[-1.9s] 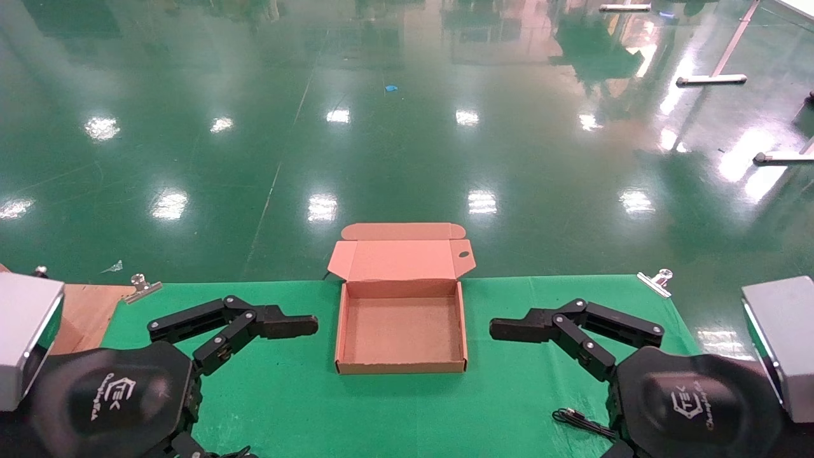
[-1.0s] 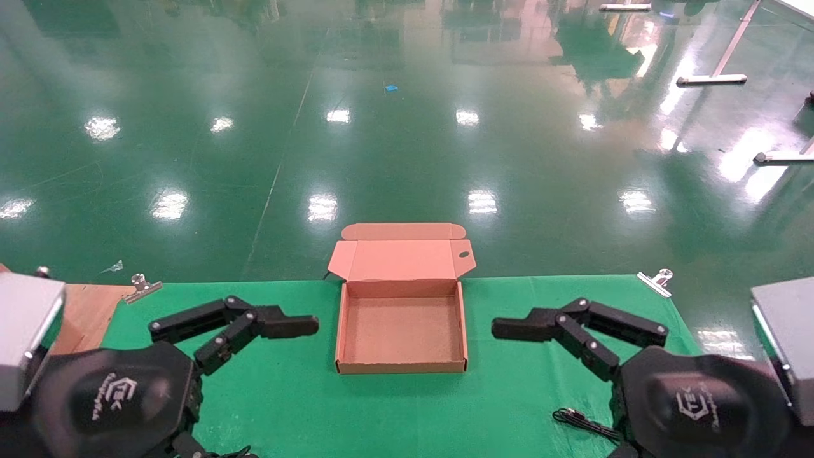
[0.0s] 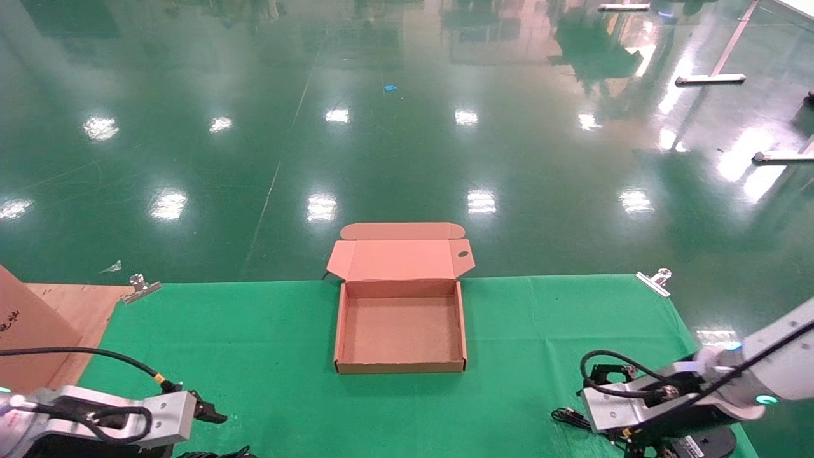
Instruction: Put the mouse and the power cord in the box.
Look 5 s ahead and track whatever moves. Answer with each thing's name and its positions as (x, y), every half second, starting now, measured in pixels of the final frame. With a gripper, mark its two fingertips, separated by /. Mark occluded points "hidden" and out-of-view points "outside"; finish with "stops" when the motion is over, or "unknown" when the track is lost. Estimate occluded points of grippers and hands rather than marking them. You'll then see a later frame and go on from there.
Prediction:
black wired mouse: (701, 443) (701, 443) (701, 443) (701, 443) (701, 443) (701, 443) (703, 444) (670, 427) (528, 336) (479, 267) (484, 270)
bundled black power cord: (211, 457) (211, 457) (211, 457) (211, 457) (211, 457) (211, 457) (215, 457) (230, 403) (314, 319) (374, 265) (388, 252)
robot's left gripper: outside/(233, 426) outside/(223, 440) outside/(221, 443) outside/(219, 445) outside/(216, 445) outside/(213, 454) outside (234, 421)/(237, 406) (309, 334)/(312, 320) (370, 273)/(373, 260) (381, 260)/(383, 249)
robot's right gripper: outside/(579, 411) outside/(581, 403) (601, 443)/(586, 391) (604, 454)/(590, 401) (601, 451)/(588, 402) (593, 445)/(584, 410) (589, 436)/(586, 423) (573, 392)/(572, 388) (529, 303)/(529, 299) (481, 218)/(481, 214) (461, 217)/(461, 213)

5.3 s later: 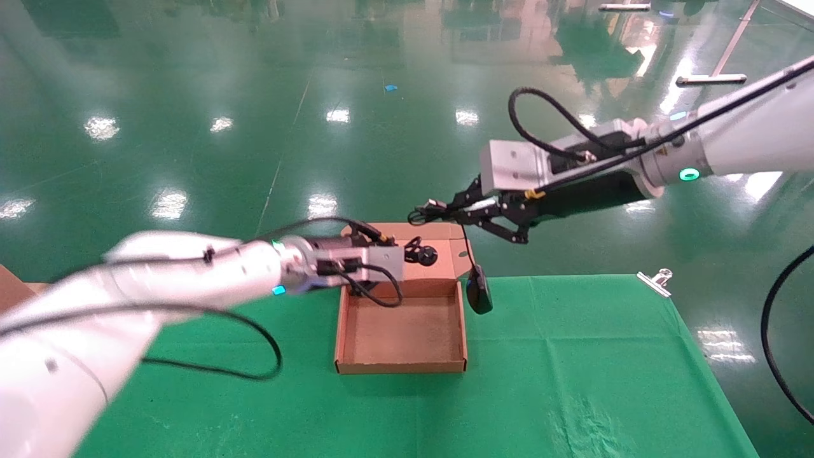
black wired mouse: (478, 290) (464, 309) (482, 318) (430, 316) (414, 328) (409, 343) (417, 340) stops
bundled black power cord: (388, 252) (401, 292) (410, 317) stops
robot's left gripper: (392, 267)/(393, 256) (407, 294)/(408, 283) (412, 296)/(412, 281) (392, 269)/(386, 238) (341, 274)/(327, 230) (331, 283)/(314, 234) (331, 285)/(315, 237) (337, 285)/(319, 236) (346, 286)/(325, 233) (344, 301)/(323, 238) (330, 352)/(316, 270)
robot's right gripper: (458, 234)/(458, 230) (480, 258)/(480, 254) (476, 268)/(476, 264) (425, 263)/(425, 259) (377, 272)/(377, 269) (402, 298)/(401, 294) (415, 302)/(415, 296) (410, 314)/(409, 292) (401, 340)/(409, 297) (413, 356)/(429, 297) (450, 390)/(464, 313)

